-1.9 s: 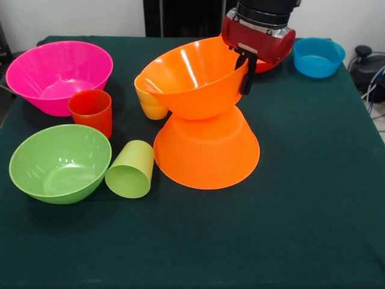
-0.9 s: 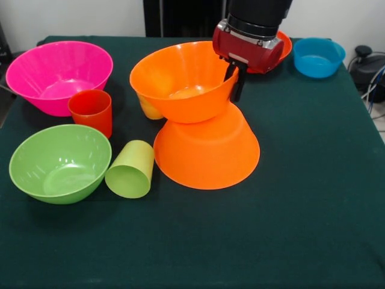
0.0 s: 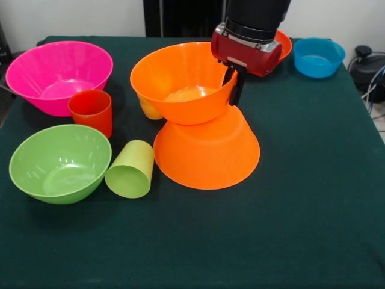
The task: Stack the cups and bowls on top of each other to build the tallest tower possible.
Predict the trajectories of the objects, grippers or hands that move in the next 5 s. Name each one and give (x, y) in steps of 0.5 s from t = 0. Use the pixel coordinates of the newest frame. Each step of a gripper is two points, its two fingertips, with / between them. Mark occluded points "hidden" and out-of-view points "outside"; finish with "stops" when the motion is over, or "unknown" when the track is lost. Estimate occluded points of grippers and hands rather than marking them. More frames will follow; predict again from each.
large orange bowl: (185, 82) (185, 83) (189, 84) (198, 89) (201, 90) (203, 91) (205, 92) (204, 93) (215, 96) (231, 100) (236, 102)
large orange bowl: (206, 144) (207, 145) (211, 148) (219, 153) (221, 154) (223, 155) (224, 156) (224, 156) (235, 162) (249, 169) (252, 170)
gripper: (230, 103)/(230, 103) (230, 103)/(230, 103) (236, 105)/(236, 105) (246, 109)/(246, 109) (248, 109)/(248, 109) (251, 110)/(251, 110) (252, 112)/(252, 112) (251, 115)/(251, 115) (261, 115)/(261, 115) (287, 116)/(287, 116) (286, 119)/(286, 119)

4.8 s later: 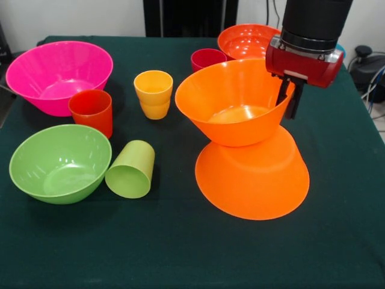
large orange bowl: (236, 102) (235, 102) (235, 102) (234, 102) (233, 101) (232, 99) (232, 98) (235, 93) (236, 82) (243, 73) (250, 71)
gripper: (287, 117)/(287, 117) (285, 120)/(285, 120) (285, 120)/(285, 120) (285, 119)/(285, 119) (285, 116)/(285, 116) (284, 113)/(284, 113) (281, 103)/(281, 103) (282, 100)/(282, 100) (282, 94)/(282, 94) (288, 81)/(288, 81) (302, 77)/(302, 77)

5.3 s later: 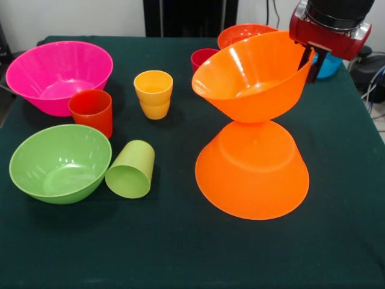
large orange bowl: (254, 77) (264, 83) (256, 90) (246, 93) (239, 95) (236, 94) (236, 78) (238, 77) (247, 87) (258, 97) (260, 104)
gripper: (308, 81)/(308, 81) (316, 90)/(316, 90) (305, 102)/(305, 102) (292, 108)/(292, 108) (290, 107)/(290, 107) (291, 99)/(291, 99) (292, 86)/(292, 86) (295, 85)/(295, 85) (308, 92)/(308, 92) (319, 103)/(319, 103) (318, 107)/(318, 107)

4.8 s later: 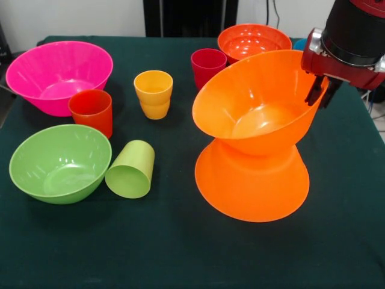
large orange bowl: (260, 102) (260, 105) (262, 107) (266, 111) (270, 113) (271, 114) (271, 114) (271, 115) (272, 117) stops
gripper: (319, 106)/(319, 106) (318, 107)/(318, 107) (316, 110)/(316, 110) (327, 115)/(311, 110) (334, 116)/(308, 108) (336, 116)/(310, 108) (336, 116)/(310, 108) (337, 119)/(311, 111) (340, 125)/(313, 117) stops

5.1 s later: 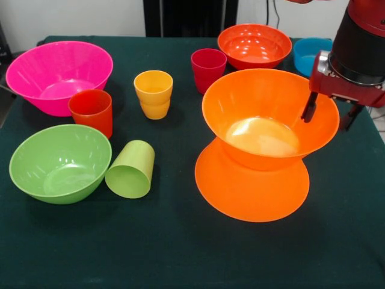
gripper: (341, 129)/(314, 122) (342, 136)/(315, 129) (343, 136)/(316, 129) (345, 136)/(318, 129) (354, 128)/(326, 121) (365, 106)/(335, 99) (380, 80)/(347, 73) outside/(371, 26) outside outside outside

